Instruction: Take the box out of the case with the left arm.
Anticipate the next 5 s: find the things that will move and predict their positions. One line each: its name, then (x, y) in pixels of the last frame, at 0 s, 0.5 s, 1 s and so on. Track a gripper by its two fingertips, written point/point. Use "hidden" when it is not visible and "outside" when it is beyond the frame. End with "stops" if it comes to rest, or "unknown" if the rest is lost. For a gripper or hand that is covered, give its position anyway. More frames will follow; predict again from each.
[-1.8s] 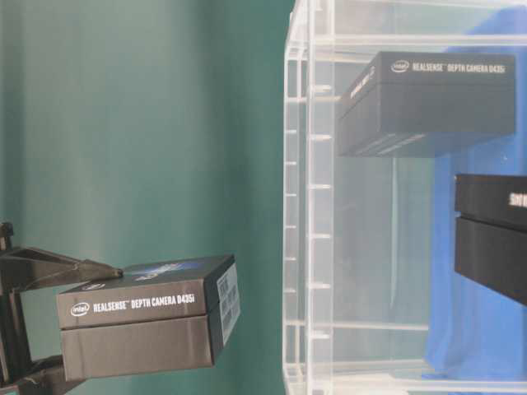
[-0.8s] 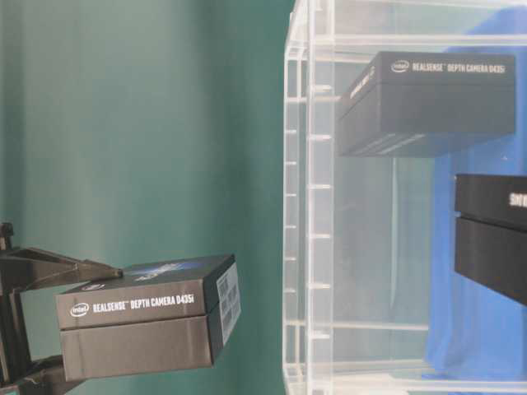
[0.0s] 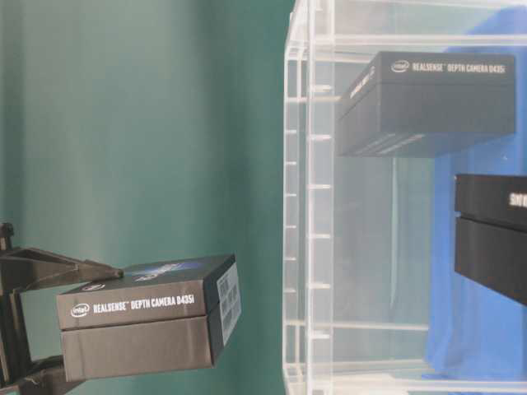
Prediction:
black RealSense camera box: (149, 317) (147, 321) (145, 353) (150, 378) (158, 383) (255, 387) (403, 390) (453, 391) (496, 392) stops
robot's left gripper: (123, 341)/(113, 278) (121, 345)/(111, 280) outside/(102, 314) outside/(55, 368) outside/(40, 388) outside outside outside outside outside outside/(175, 377)

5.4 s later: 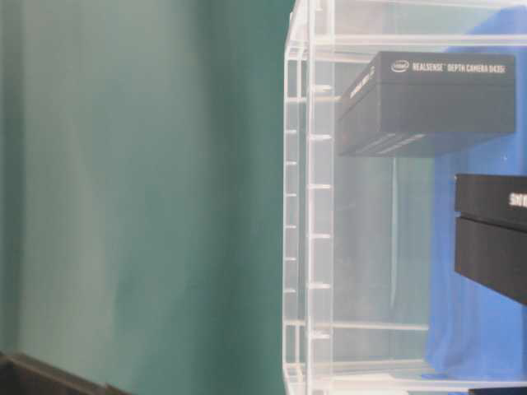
robot's left gripper: outside/(154, 393) outside outside outside outside outside outside (183, 369)/(164, 272) (195, 237)/(171, 137) (221, 182)/(197, 81) (255, 159)/(235, 58)

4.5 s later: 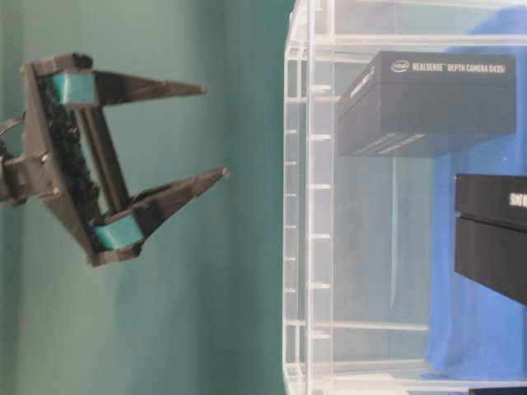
robot's left gripper: (221, 183)/(196, 82) (255, 159)/(235, 58) (256, 158)/(236, 57) (256, 159)/(235, 58) (256, 159)/(236, 58) (264, 162)/(245, 61) (313, 168)/(298, 68) (356, 169)/(342, 70) (391, 177)/(378, 79) (395, 177)/(381, 80) (393, 132)/(377, 70)

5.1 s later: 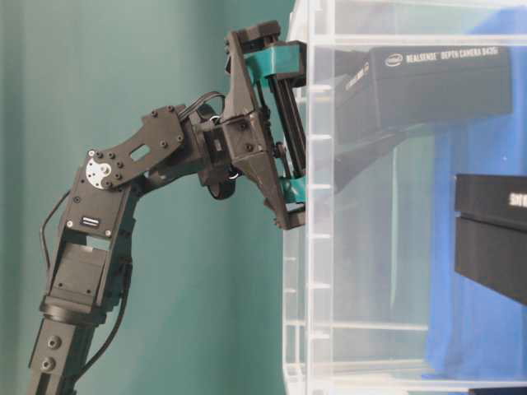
black RealSense camera box: (420, 95) (345, 89) (271, 83) (193, 80) (176, 87) (177, 89) (177, 89) (169, 69) (143, 40) (166, 34) (282, 50)
robot's left gripper: (393, 131)/(377, 70) (389, 133)/(373, 72) (283, 127)/(264, 65) (180, 128)/(158, 66) (171, 136)/(150, 74) (171, 136)/(151, 74) (171, 136)/(151, 74) (165, 124)/(142, 57) (136, 90)/outside (120, 83)/outside (281, 119)/(255, 0)

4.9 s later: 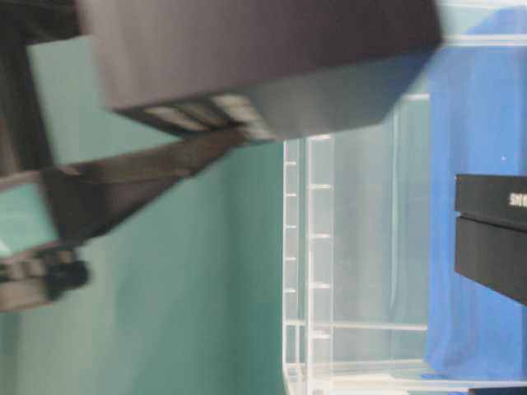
black RealSense camera box: (265, 48) (356, 60) (447, 73) (501, 75) (501, 60) (500, 55) stops
robot's left gripper: (239, 119)/(212, 0) (450, 120)/(425, 5) outside outside outside outside (307, 157)/outside (235, 167)/(191, 5) outside/(117, 265) outside outside

